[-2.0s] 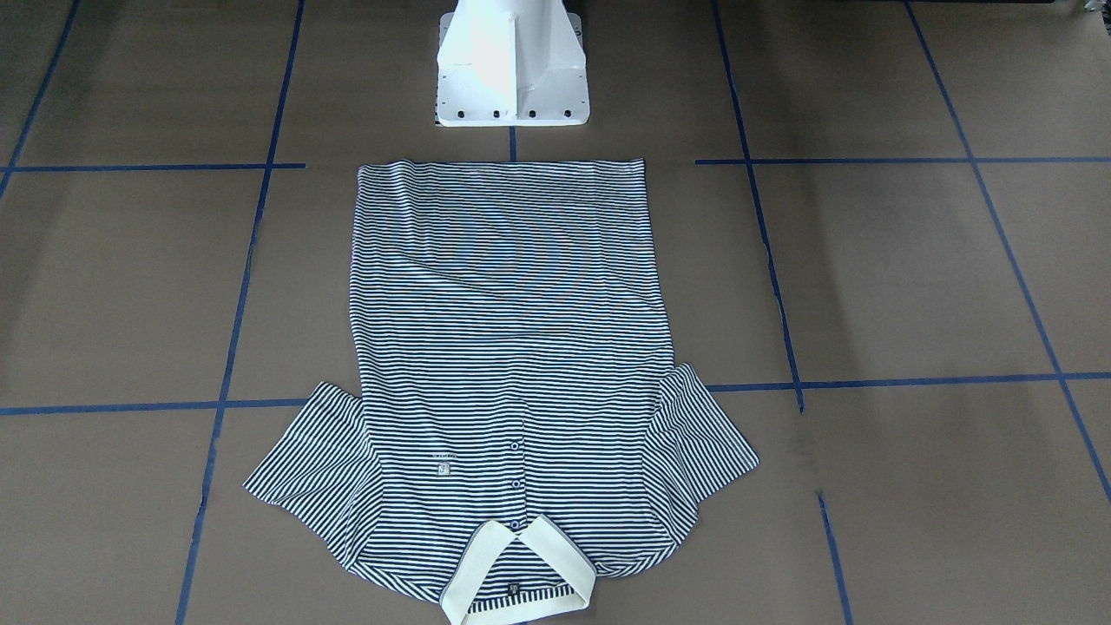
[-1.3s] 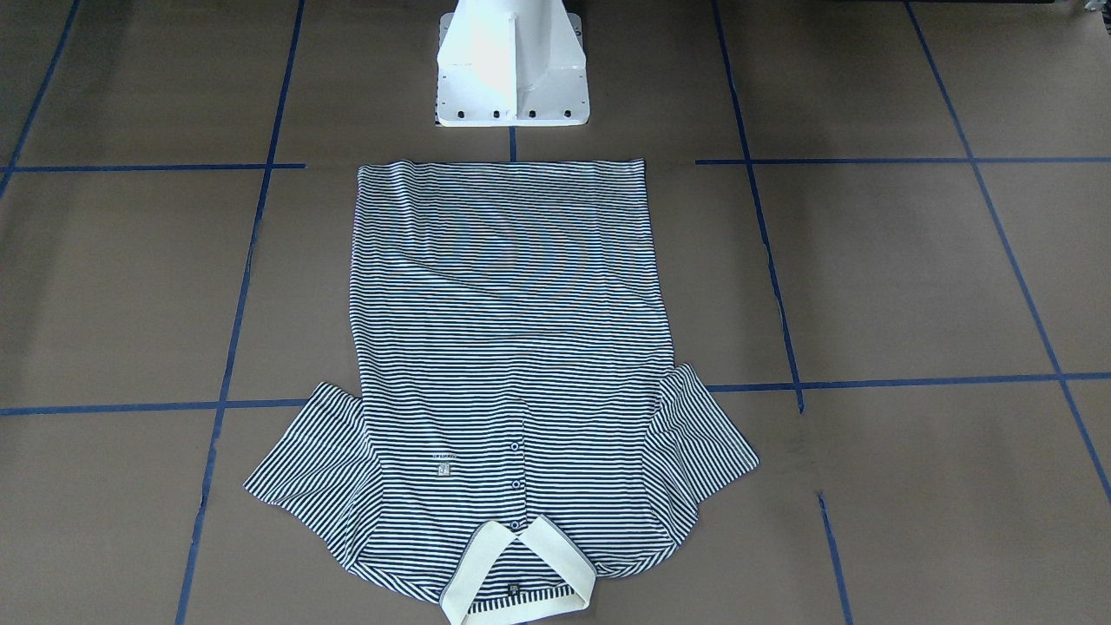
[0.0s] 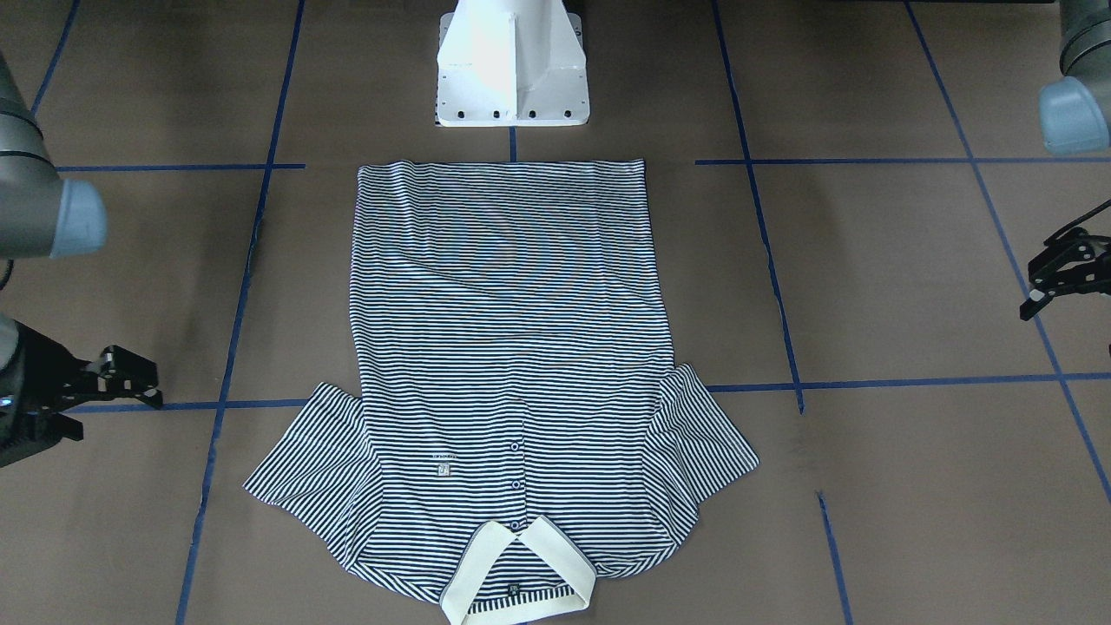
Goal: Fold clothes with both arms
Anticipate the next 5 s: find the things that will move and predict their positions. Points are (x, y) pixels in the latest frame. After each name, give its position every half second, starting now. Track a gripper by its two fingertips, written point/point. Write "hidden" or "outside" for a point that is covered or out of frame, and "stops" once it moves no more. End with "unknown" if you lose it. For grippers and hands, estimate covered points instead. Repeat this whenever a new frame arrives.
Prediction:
robot's left gripper: (1109, 354)/(1026, 318) (1063, 381)/(981, 355) (1042, 387)/(958, 366) (1040, 385)/(956, 363) (1040, 384)/(956, 362) (1041, 384)/(956, 362) (1040, 384)/(955, 362) (1042, 383)/(958, 362) (1044, 382)/(960, 361) (1044, 382)/(960, 361) (1015, 388)/(933, 372)
robot's right gripper: (156, 404)/(81, 434) (257, 456)/(186, 475) (282, 483)/(210, 500) (290, 482)/(222, 497) (287, 481)/(227, 495) (274, 488)/(252, 493) (286, 484)/(283, 485) (354, 457)/(351, 458) (435, 475)/(433, 475) (444, 487)/(441, 488) (476, 460)/(430, 472)

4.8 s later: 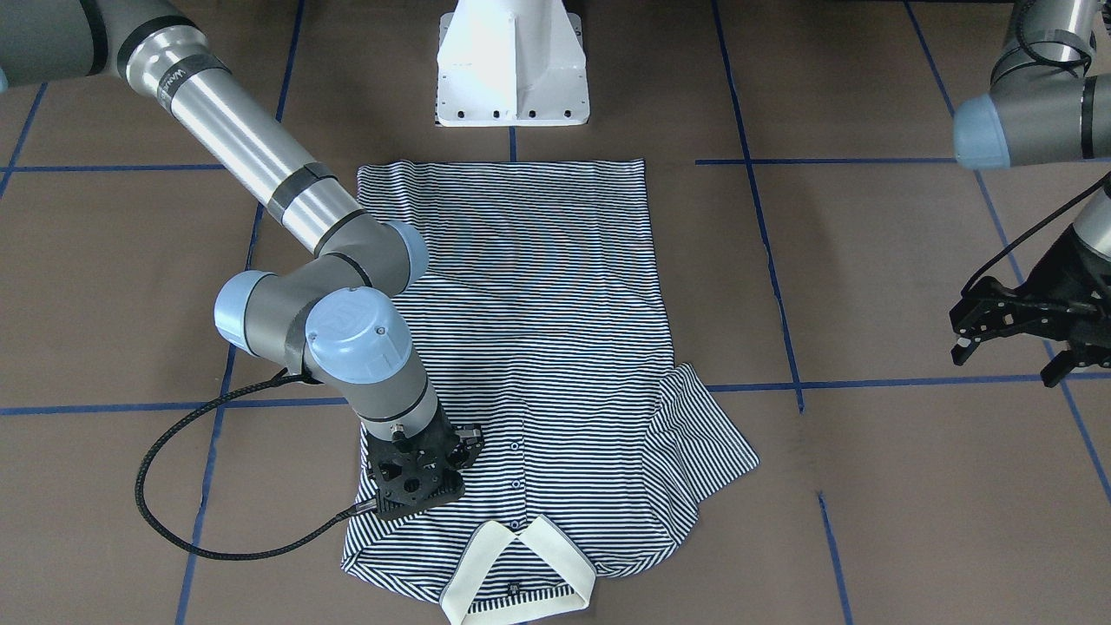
robot's left gripper: (1039, 384)/(955, 364) (937, 391)/(864, 383) (803, 421)/(740, 427) (782, 445)/(721, 453) (776, 449)/(717, 456) (768, 454)/(719, 460) (744, 462)/(734, 463) (732, 462)/(731, 462) (676, 438)/(675, 438) (598, 468)/(597, 468) (613, 479)/(577, 486)
robot's right gripper: (461, 480)/(438, 487) (462, 420)/(393, 431) (365, 384)/(289, 388) (313, 382)/(236, 388) stops

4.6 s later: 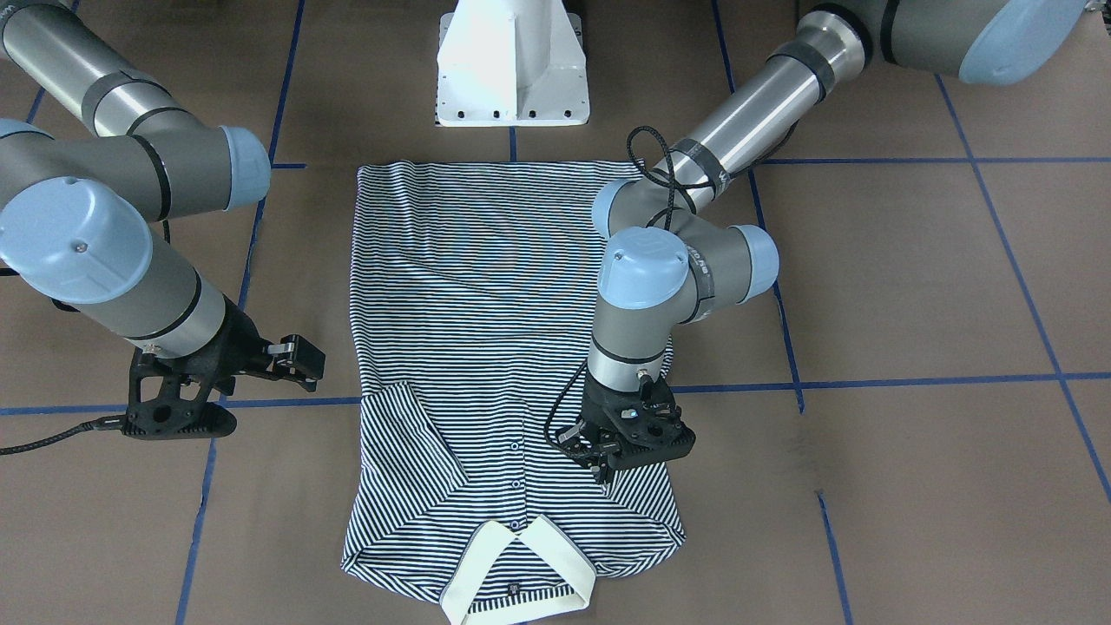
robot's left gripper: (599, 478)/(598, 478) (617, 470)/(564, 479) (660, 389)/(594, 393) (700, 288)/(634, 284) (694, 263)/(629, 258) (693, 261)/(628, 256) (693, 260)/(628, 255) (691, 257)/(626, 250) (690, 257)/(625, 251) (686, 250)/(622, 247) (651, 183)/(599, 192)
robot's right gripper: (312, 385)/(236, 389) (313, 384)/(238, 388) (330, 334)/(261, 334) (352, 239)/(295, 238) (385, 191)/(332, 189) (387, 180)/(336, 178) (379, 182)/(346, 181) (374, 182)/(349, 181) (365, 180)/(362, 180) (364, 179)/(363, 178) (369, 171)/(368, 171)

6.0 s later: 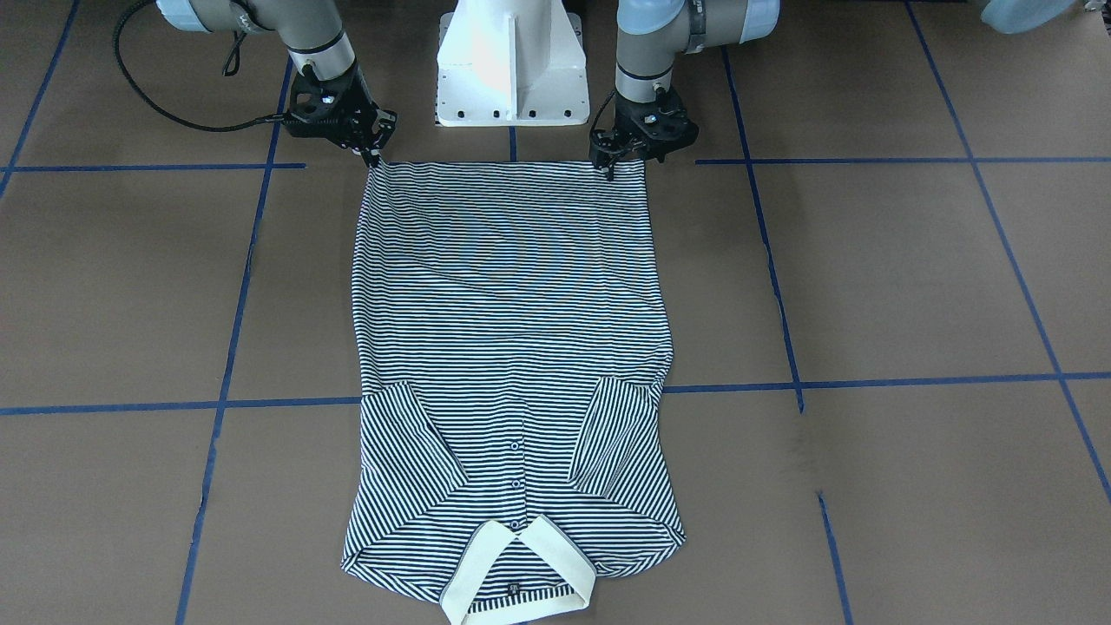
striped polo shirt: (512, 385) (512, 385) (512, 385) (512, 377) (511, 336) (511, 294) (511, 274) (513, 290) (515, 317) (517, 344) (517, 353)
robot's left gripper: (656, 163)/(609, 179) (653, 162)/(611, 178) (635, 169)/(622, 173) (626, 167)/(625, 168) (632, 150)/(631, 150) (622, 78)/(621, 78) (624, 37)/(623, 37) (638, 84)/(637, 84) (651, 147)/(650, 147) (677, 235)/(676, 235) (704, 322)/(703, 322)
robot's right gripper: (376, 167)/(374, 167) (375, 166)/(374, 166) (375, 166)/(374, 166) (372, 166)/(371, 166) (367, 149)/(366, 149) (354, 94)/(352, 94) (353, 76)/(352, 76) (359, 139)/(358, 139) (343, 225)/(341, 225) (353, 300)/(352, 300) (342, 370)/(341, 370)

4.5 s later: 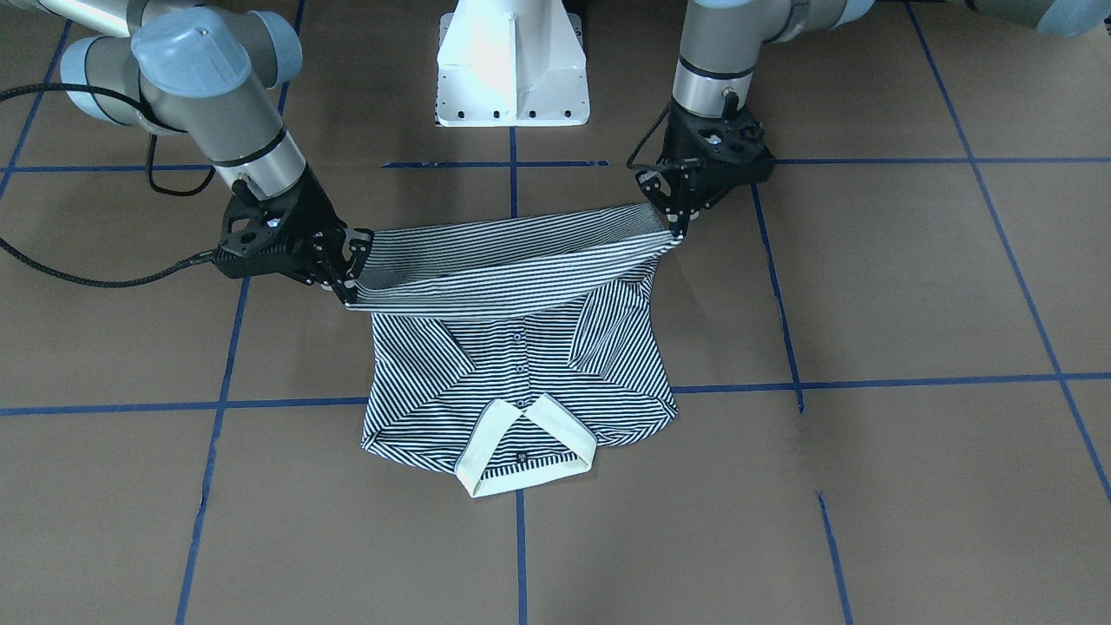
robot's left gripper: (675, 232)/(674, 232) (704, 321)/(703, 321) (712, 350)/(711, 350) (711, 358)/(710, 358) (711, 369)/(710, 370) (714, 382)/(713, 383) (710, 388)/(708, 388) (701, 387)/(698, 388) (720, 380)/(678, 388) (725, 368)/(662, 378) (714, 352)/(650, 361)
robot's right gripper: (353, 297)/(351, 297) (343, 369)/(341, 369) (326, 398)/(325, 399) (350, 420)/(349, 420) (342, 437)/(341, 437) (339, 443)/(337, 443) (340, 450)/(338, 450) (350, 447)/(346, 447) (374, 438)/(321, 439) (384, 373)/(322, 373) (395, 299)/(335, 295)

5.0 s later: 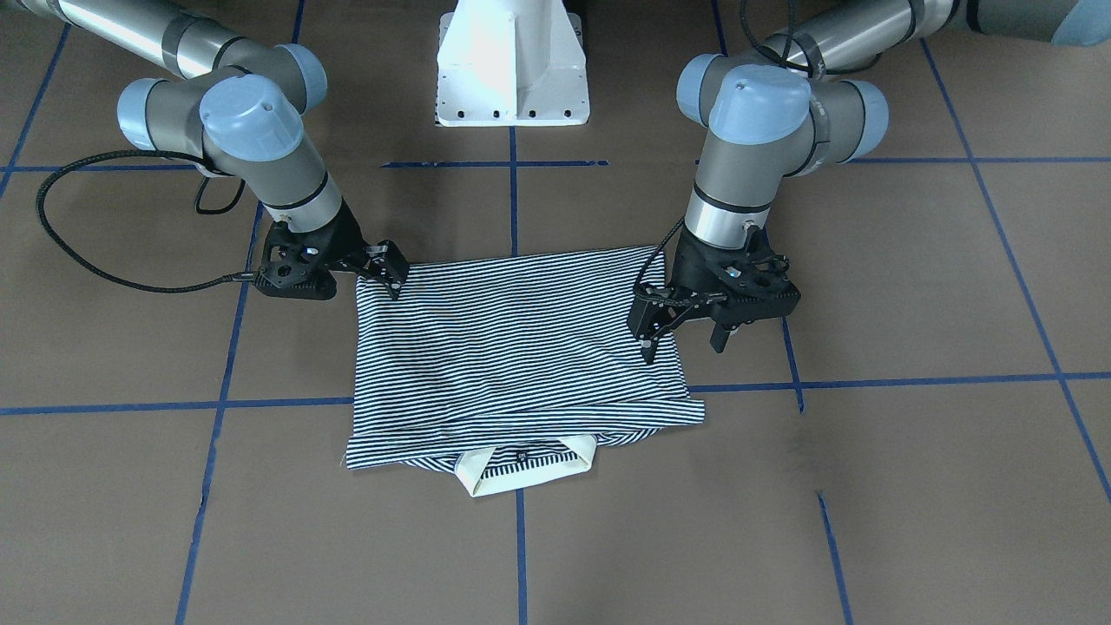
striped polo shirt: (517, 363) (517, 363) (517, 363) (517, 363) (517, 363) (497, 346) (463, 313) (439, 277) (414, 242) (405, 227) (405, 227)
robot's left gripper: (713, 351)/(648, 360) (707, 347)/(643, 355) (706, 346)/(641, 354) (705, 345)/(640, 352) (705, 344)/(640, 351) (704, 344)/(639, 351) (699, 341)/(634, 348) (689, 335)/(624, 340) (669, 321)/(606, 325) (611, 253)/(557, 262) (587, 187)/(538, 202)
robot's right gripper: (396, 296)/(336, 293) (401, 283)/(344, 279) (401, 279)/(347, 275) (399, 278)/(350, 275) (380, 278)/(370, 278) (369, 271)/(367, 270) (326, 200)/(324, 200) (323, 128)/(320, 127) (348, 99)/(320, 94) (362, 128)/(309, 123) (358, 153)/(304, 149)

